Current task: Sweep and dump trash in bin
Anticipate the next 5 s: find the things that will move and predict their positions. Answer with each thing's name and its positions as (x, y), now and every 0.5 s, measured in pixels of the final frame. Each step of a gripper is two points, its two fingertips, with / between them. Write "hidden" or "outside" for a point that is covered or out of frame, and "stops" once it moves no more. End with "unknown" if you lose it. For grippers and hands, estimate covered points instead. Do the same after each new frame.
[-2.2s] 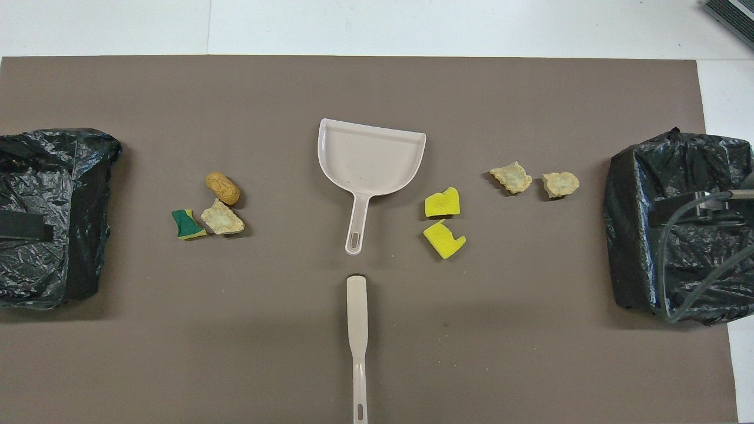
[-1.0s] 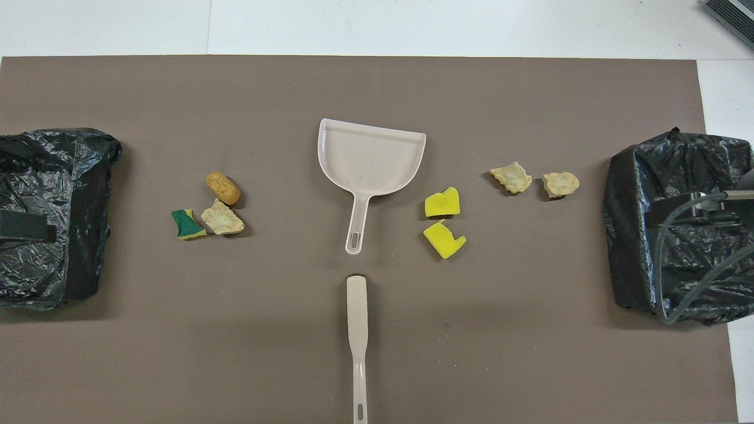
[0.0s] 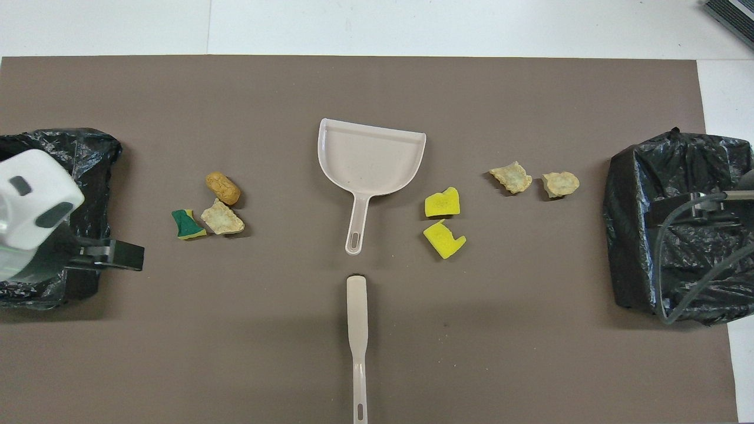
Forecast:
beige hand brush: (358, 344) (358, 344) (358, 344) (358, 344) (358, 344) (358, 344) (358, 344) (355, 345) (315, 340) (221, 302) (125, 255)
robot's left gripper: (137, 261)/(72, 261) (259, 295)/(203, 291) (332, 332)/(282, 329) (377, 366)/(332, 362) (378, 372)/(333, 367) (364, 372)/(352, 371) (364, 372)/(352, 371) (362, 373)/(350, 372) (324, 368)/(311, 368) (225, 336)/(211, 337) (117, 289)/(102, 289)
robot's right gripper: (715, 221)/(650, 220) (711, 223)/(646, 221) (668, 217)/(607, 220) (598, 200)/(543, 204) (574, 202)/(520, 207) (574, 202)/(520, 207) (567, 198)/(514, 203) (509, 193)/(458, 192) (481, 194)/(433, 190) (423, 211)/(376, 206) (381, 226)/(338, 222)

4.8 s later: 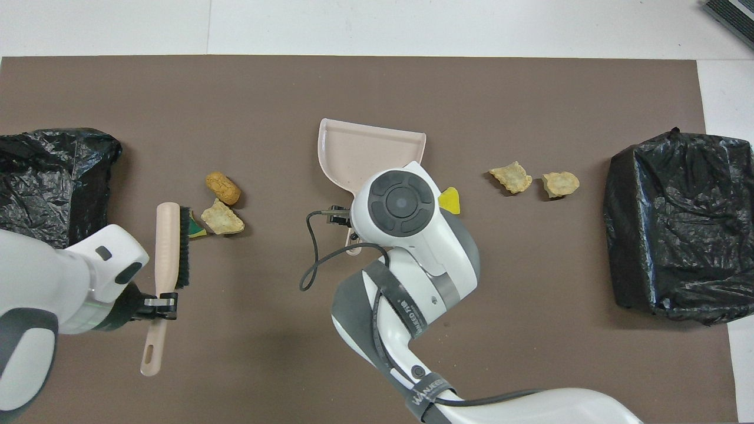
beige dustpan: (370, 165) (370, 165) (371, 162) (371, 161) (370, 160) (380, 155) (387, 187) (385, 219) (381, 234) (377, 233) (373, 232)
beige hand brush: (166, 277) (82, 232) (84, 231) (87, 230) (95, 232) (98, 233) (117, 237) (153, 237) (196, 236) (249, 246) (299, 263)
brown potato-like piece: (223, 187) (223, 187) (223, 187) (223, 187) (223, 187) (223, 187) (223, 187) (223, 187) (231, 185) (280, 185) (313, 180)
pale tan chunk: (222, 218) (222, 218) (222, 218) (222, 218) (222, 218) (222, 218) (222, 218) (222, 218) (241, 215) (290, 210) (326, 210)
green and yellow sponge piece: (187, 225) (187, 225) (187, 225) (187, 225) (187, 225) (187, 225) (187, 225) (192, 224) (216, 224) (271, 233) (323, 251)
robot's left gripper: (174, 312)/(159, 313) (86, 266)/(72, 267) (89, 263)/(75, 264) (91, 261)/(77, 263) (103, 262)/(90, 265) (107, 262)/(94, 265) (125, 266)/(112, 268) (160, 267)/(148, 270) (205, 263)/(193, 264) (252, 272)/(240, 272) (301, 292)/(289, 290)
robot's right gripper: (393, 223)/(347, 219) (379, 226)/(345, 223) (369, 225)/(355, 224) (372, 221)/(358, 220) (373, 220)/(358, 219) (402, 213)/(387, 216) (446, 216)/(436, 228) (447, 228)/(446, 243) (450, 219)/(452, 234) (445, 218)/(447, 233) (441, 216)/(442, 231)

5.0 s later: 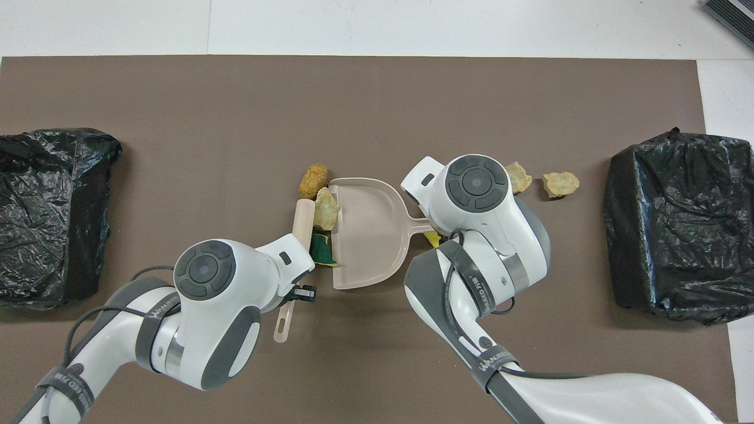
beige hand brush: (298, 263) (317, 263) (296, 232) (261, 190) (285, 203) (301, 234) (314, 241) (284, 231) (249, 255) (261, 314) (277, 324)
brown potato-like piece: (313, 180) (313, 181) (313, 181) (314, 181) (318, 185) (336, 207) (350, 214) stops
pale tan chunk: (325, 210) (345, 214) (357, 215) (357, 213) (356, 213) (370, 219) (379, 222) (381, 226) stops
green and yellow sponge piece: (322, 251) (341, 251) (321, 223) (284, 188) (301, 203) (324, 231) (336, 237) (310, 221) (279, 238) (289, 294) (304, 302)
robot's left gripper: (298, 290)/(287, 289) (342, 304)/(330, 302) (289, 252)/(276, 250) (245, 212)/(234, 209) (279, 230)/(269, 225) (299, 265)/(288, 261) (330, 281)/(318, 279) (297, 251)/(284, 251) (246, 287)/(231, 287) (266, 347)/(251, 347) (287, 360)/(274, 361)

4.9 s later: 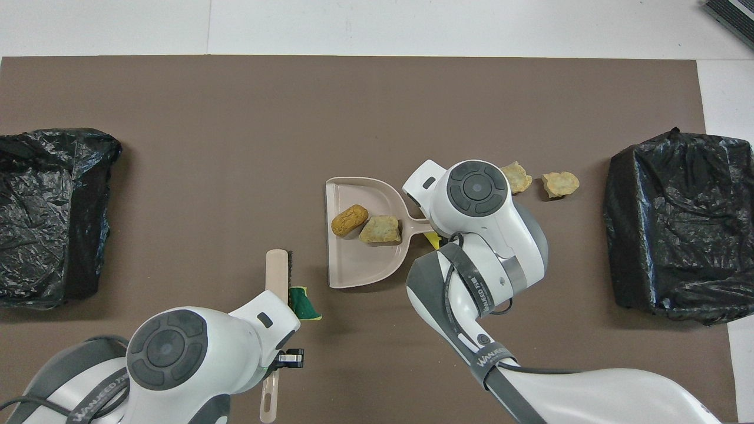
beige dustpan: (371, 231) (372, 230) (375, 230) (376, 233) (376, 236) (376, 238) (376, 234) (405, 218) (489, 194) (621, 194) (727, 225)
beige hand brush: (276, 327) (281, 312) (304, 268) (318, 267) (324, 299) (322, 313) (287, 304) (271, 317) (304, 335) (345, 340) (354, 345)
brown potato-like piece: (349, 220) (350, 219) (355, 221) (356, 230) (355, 246) (355, 253) (354, 249) (382, 233) (465, 208) (594, 208) (696, 235)
pale tan chunk: (379, 230) (381, 230) (382, 230) (384, 233) (386, 238) (386, 240) (386, 236) (415, 220) (499, 196) (630, 196) (732, 228)
green and yellow sponge piece: (303, 305) (306, 290) (325, 249) (338, 244) (347, 268) (351, 279) (349, 276) (377, 261) (459, 238) (591, 240) (696, 269)
robot's left gripper: (283, 358)/(269, 358) (293, 338)/(281, 340) (325, 273)/(314, 278) (344, 285)/(333, 289) (337, 329)/(325, 332) (334, 340)/(321, 342) (300, 324)/(285, 327) (273, 354)/(258, 355) (317, 365)/(304, 366) (358, 365)/(346, 367) (366, 375)/(354, 376)
robot's right gripper: (441, 217)/(442, 232) (442, 218)/(443, 232) (450, 216)/(451, 230) (446, 219)/(448, 234) (447, 222)/(448, 237) (446, 225)/(448, 239) (446, 224)/(448, 239) (470, 207)/(471, 222) (564, 174)/(566, 189) (706, 172)/(709, 188) outside

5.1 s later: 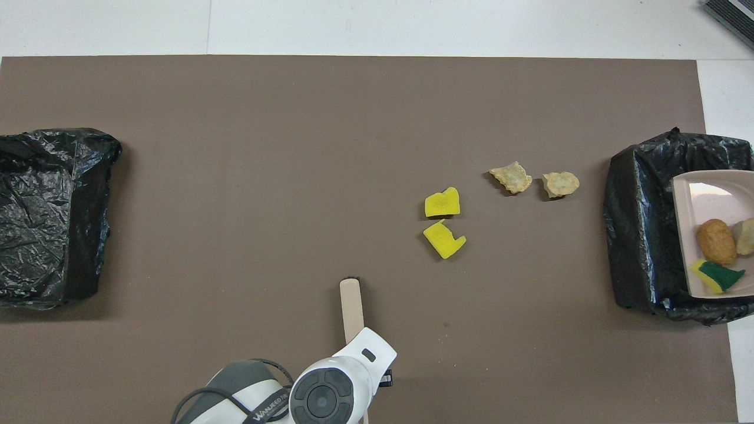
beige dustpan: (748, 232) (753, 227) (753, 223) (753, 220) (753, 218) (726, 217) (678, 201) (619, 171) (544, 145) (460, 148) (388, 159)
brown potato-like piece: (716, 241) (712, 236) (672, 234) (660, 233) (660, 233) hidden (660, 233) (660, 233) hidden (660, 233) (660, 233)
pale tan chunk: (752, 236) (743, 231) (702, 214) (688, 208) (686, 207) hidden hidden (686, 207) hidden (686, 207) (686, 207)
green and yellow sponge piece: (718, 276) (727, 268) (742, 264) (723, 257) (690, 251) hidden (686, 253) (686, 253) hidden (686, 253) (686, 253)
robot's left gripper: (367, 375)/(355, 376) (377, 367)/(344, 370) (355, 301)/(311, 314) (270, 258)/(227, 273) (191, 255)/(145, 266) (134, 235)/(80, 245) (93, 235)/(31, 245) (65, 234)/outside (65, 234)/outside (63, 234)/outside (56, 200)/outside
robot's right gripper: outside outside outside outside outside outside outside (707, 217)/(693, 231) (591, 213)/(575, 220) (475, 215)/(459, 216) (388, 226)/(372, 224)

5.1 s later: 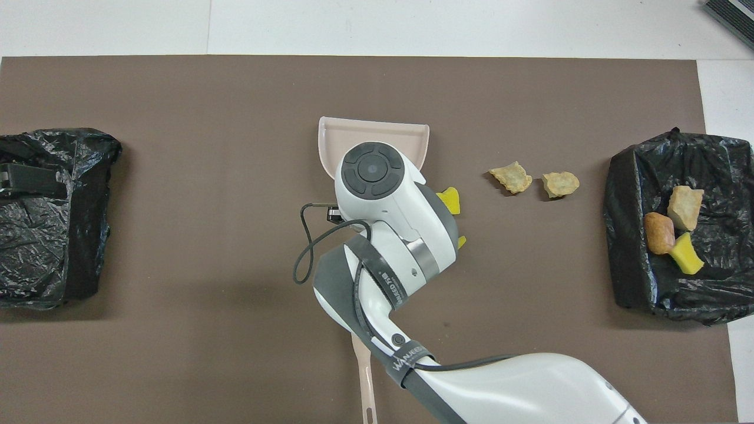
beige dustpan: (372, 161) (362, 157) (362, 157) (362, 157) (362, 157) (362, 157) (362, 158) (346, 138) (307, 141) (310, 177) (336, 201)
beige hand brush: (362, 347) (362, 347) (362, 347) (362, 347) (362, 347) (362, 347) (366, 351) (390, 347) (456, 318) (528, 276) (589, 237)
robot's left gripper: (57, 190)/outside (74, 170)/(14, 183) (159, 153)/(104, 159) (267, 149)/(219, 153) (351, 177)/(307, 175) (375, 214)/(333, 208) (359, 214)/(340, 211) (325, 198)/(312, 191) (257, 190)/(246, 179) (241, 210)/(236, 196) (274, 224)/(270, 210)
robot's right gripper: (375, 226)/(360, 224) (364, 219)/(337, 217) (370, 224)/(325, 222) (375, 286)/(327, 284) (388, 349)/(342, 346) (389, 381)/(346, 378) (372, 383)/(359, 382) (388, 383)/(375, 381) (460, 352)/(446, 349) (534, 308)/(520, 307) (614, 259)/(600, 260)

